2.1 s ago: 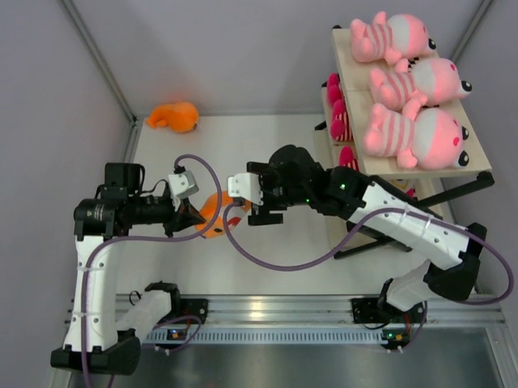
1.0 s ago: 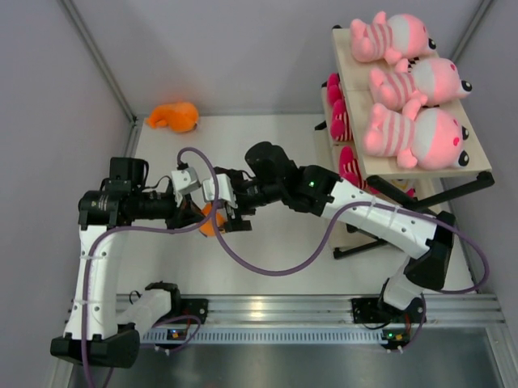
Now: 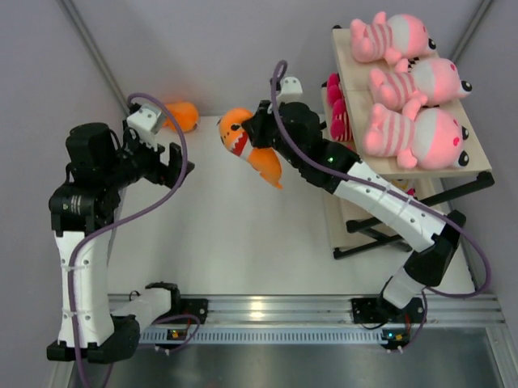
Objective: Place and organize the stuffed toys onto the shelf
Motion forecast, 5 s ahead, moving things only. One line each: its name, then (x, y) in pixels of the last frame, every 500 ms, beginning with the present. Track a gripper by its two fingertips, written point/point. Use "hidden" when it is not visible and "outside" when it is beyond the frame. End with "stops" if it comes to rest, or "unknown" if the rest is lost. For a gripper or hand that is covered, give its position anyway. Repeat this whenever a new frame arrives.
orange shark plush: (249, 145) (242, 127) (235, 112) (233, 116) (256, 133) (289, 143) (323, 152) (343, 158) hidden (341, 162) (338, 163)
robot's left gripper: (165, 149)/(193, 165) (194, 157)/(219, 178) (209, 139)/(227, 158) (208, 149)/(210, 151) (211, 159)/(212, 160) (267, 155)/(267, 157) (303, 150)/(303, 152) (327, 149)/(327, 154) (325, 147)/(323, 161) (312, 157)/(307, 176) (283, 149)/(285, 168)
robot's right gripper: (244, 124)/(245, 124) (247, 99)/(247, 99) (241, 104)/(242, 104) (249, 116)/(258, 123) (280, 112)/(294, 116) (319, 76)/(339, 71) (328, 99)/(350, 91) (337, 109)/(359, 100) (338, 110)/(361, 101) (325, 112)/(349, 103) (318, 116)/(341, 107)

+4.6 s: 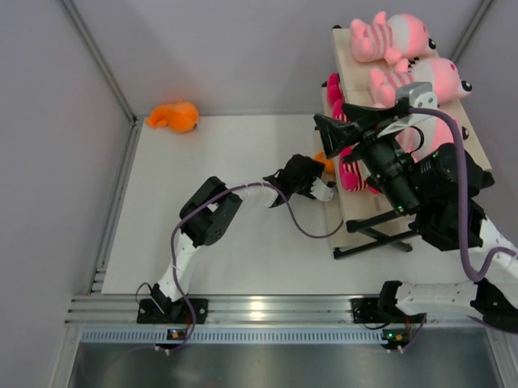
orange shark plush with purple fin: (174, 116) (174, 116) (173, 116) (171, 116) (183, 127) (205, 177) (223, 228) (227, 231) (250, 159) (243, 137) (232, 140)
robot's left gripper: (309, 158)/(304, 178) (265, 144)/(269, 163) (187, 104)/(207, 118) (187, 114)/(198, 122) (190, 129)/(190, 129) (213, 173)/(213, 173) (221, 225)/(221, 225) (216, 220)/(219, 229) (172, 166)/(197, 196) (186, 155)/(203, 186) (207, 142)/(214, 168)
robot's right gripper: (318, 114)/(342, 105) (319, 116)/(343, 107) (321, 124)/(345, 113) (325, 124)/(351, 114) (306, 136)/(332, 119) (260, 202)/(268, 165) (236, 236)/(232, 203) (229, 234)/(229, 234) (266, 148)/(266, 148) (259, 127)/(259, 127) (250, 136)/(250, 136)

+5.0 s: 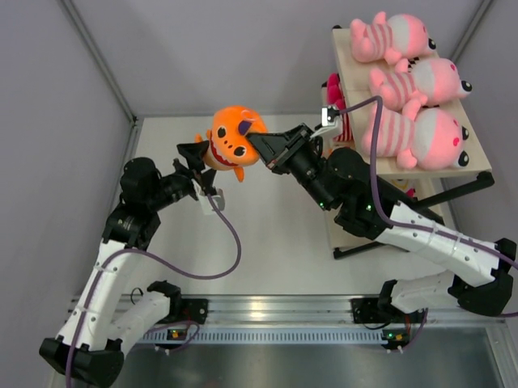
orange shark plush with purple fin: (232, 140) (233, 142) (241, 163) (286, 187) (330, 196) (347, 194) (350, 194) (349, 194) (340, 193) stops
three-tier shelf with pink plushes: (397, 145) (397, 145) (397, 145) (397, 145) (400, 145) (407, 144) stops
robot's left gripper: (209, 142)/(215, 167) (214, 149)/(214, 150) (215, 172)/(216, 174) (249, 197)/(248, 198) (307, 199)/(306, 200) (320, 196)/(320, 198) (320, 194)/(318, 206) (317, 183)/(316, 209) (300, 173)/(302, 202) (205, 169)/(224, 190) (176, 195)/(200, 209)
robot's right gripper: (249, 136)/(250, 136) (249, 137)/(249, 137) (278, 115)/(306, 118) (330, 104)/(364, 101) (343, 98)/(382, 88) (346, 102)/(386, 91) (335, 108)/(374, 95) (339, 109)/(378, 96) (334, 116)/(375, 100) (277, 152)/(308, 126) (278, 195)/(298, 175)

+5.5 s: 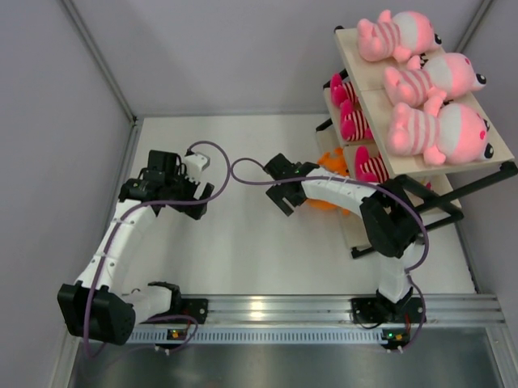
orange shark plush with purple fin: (336, 193) (338, 195) (344, 202) (352, 211) (363, 214) (370, 213) hidden hidden (368, 212) stops
robot's left gripper: (181, 197)/(204, 210) (183, 197)/(206, 211) (183, 197)/(206, 211) (183, 197)/(206, 211) (183, 197)/(206, 211) (183, 197)/(206, 211) (183, 197)/(206, 211) (177, 202)/(201, 216) (174, 204)/(199, 218) (173, 206)/(198, 221) (168, 202)/(194, 215)
robot's right gripper: (293, 208)/(312, 190) (303, 209)/(319, 193) (319, 201)/(319, 201) (333, 202)/(333, 202) (341, 200)/(341, 200) (345, 207)/(350, 197) (328, 209)/(342, 185) (285, 173)/(312, 143) (395, 89)/(452, 82) (490, 82)/outside (495, 88)/outside

